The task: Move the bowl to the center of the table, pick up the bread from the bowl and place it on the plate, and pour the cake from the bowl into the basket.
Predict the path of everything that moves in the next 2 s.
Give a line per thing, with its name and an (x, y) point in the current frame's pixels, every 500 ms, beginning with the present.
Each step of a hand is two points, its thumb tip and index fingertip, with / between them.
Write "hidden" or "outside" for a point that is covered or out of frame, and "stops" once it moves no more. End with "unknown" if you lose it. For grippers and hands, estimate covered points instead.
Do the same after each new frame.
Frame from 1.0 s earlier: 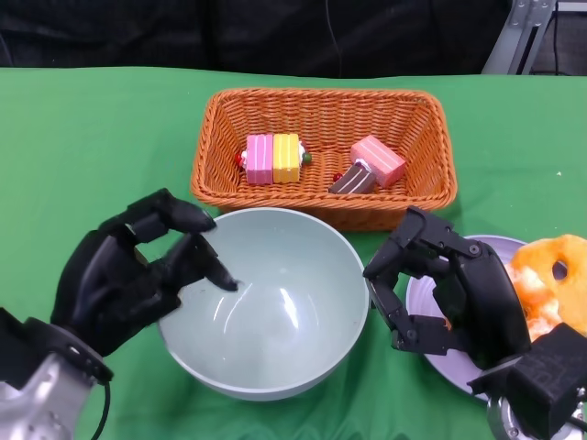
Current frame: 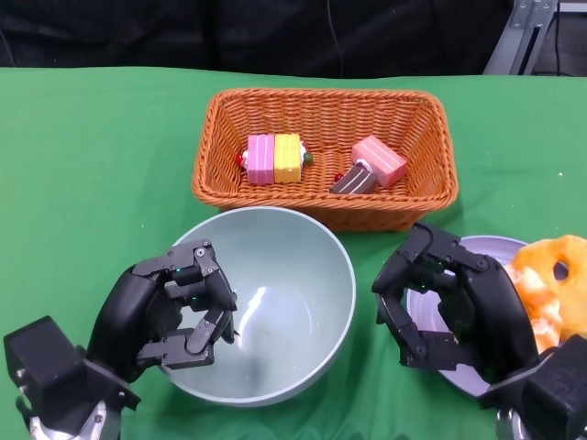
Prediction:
pale blue-green bowl: (253, 306) (267, 305) stops
left robot hand: (225, 313)/(233, 307) (223, 293)/(227, 287) (230, 282)/(236, 276) (232, 283)/(238, 277) (233, 284)/(240, 278)
right robot hand: (383, 300)/(375, 290) (382, 288)/(371, 277) (376, 279)/(365, 269) stops

